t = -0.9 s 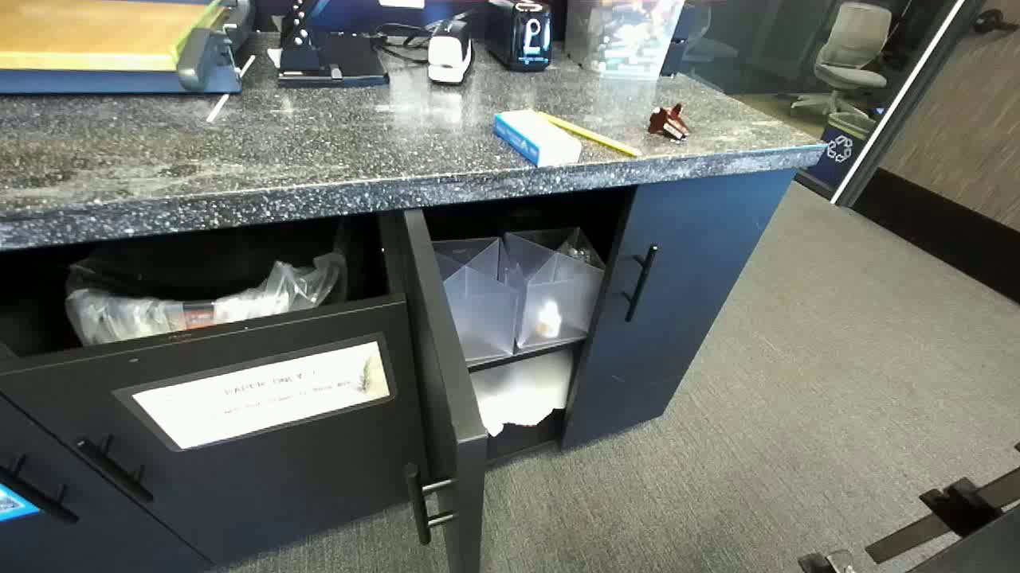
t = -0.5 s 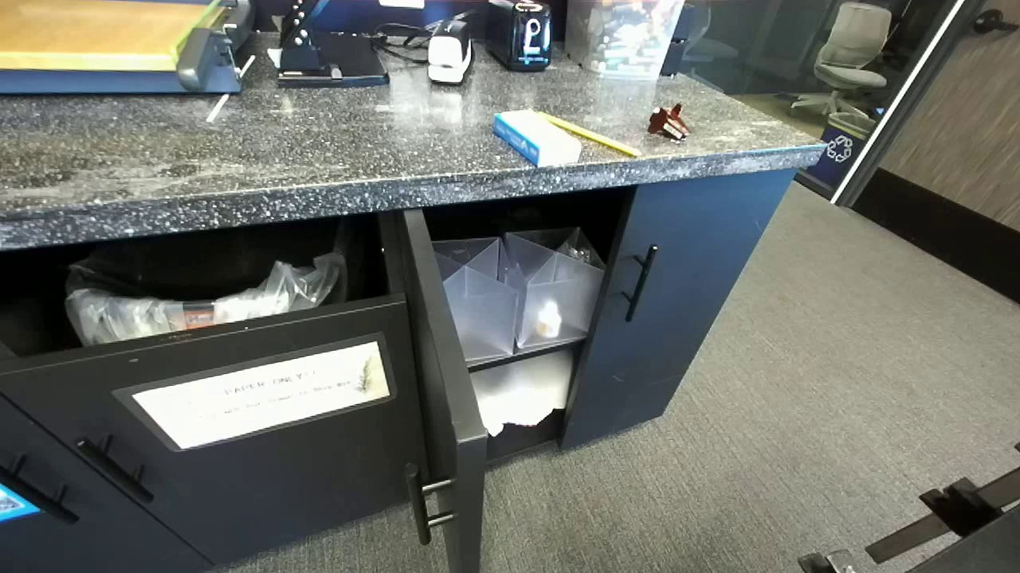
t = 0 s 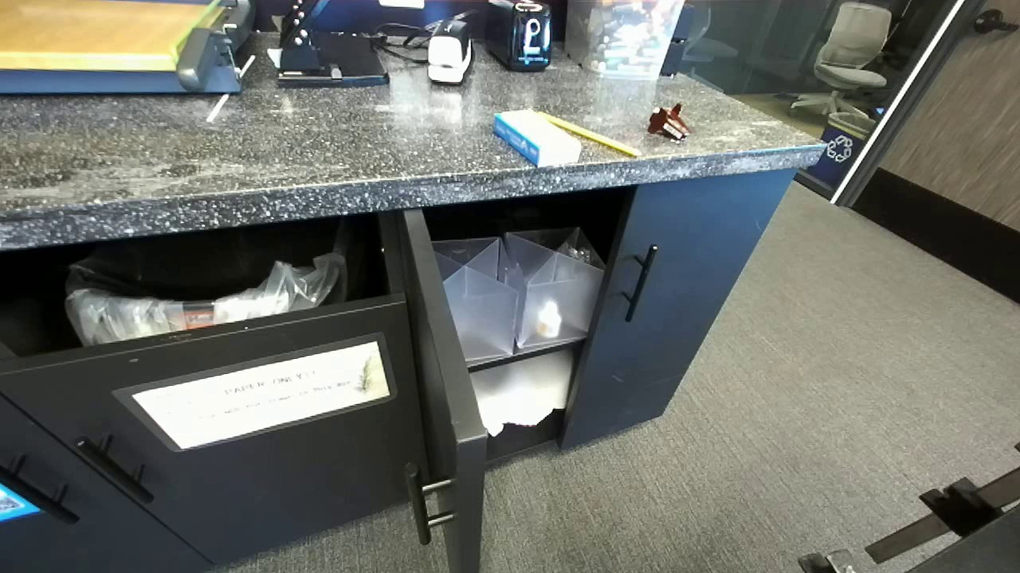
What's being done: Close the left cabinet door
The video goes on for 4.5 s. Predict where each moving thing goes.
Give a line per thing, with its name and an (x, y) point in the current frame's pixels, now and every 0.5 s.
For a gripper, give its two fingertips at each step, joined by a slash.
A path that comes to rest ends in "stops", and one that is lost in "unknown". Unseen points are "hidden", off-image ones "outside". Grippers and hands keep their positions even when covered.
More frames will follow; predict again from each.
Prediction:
dark cabinet door with bar handle: (445, 414) (445, 414) (445, 414) (445, 414) (445, 414) (445, 414) (464, 416) (493, 409) (519, 376) (520, 344)
black Robotiq gripper: outside outside (843, 201)/(913, 221) (490, 195)/(612, 223) (185, 265)/(362, 291) (96, 376)/(278, 384) (216, 443)/(367, 434) (371, 465)/(487, 445) (499, 407)/(588, 389) (574, 353)/(650, 341)

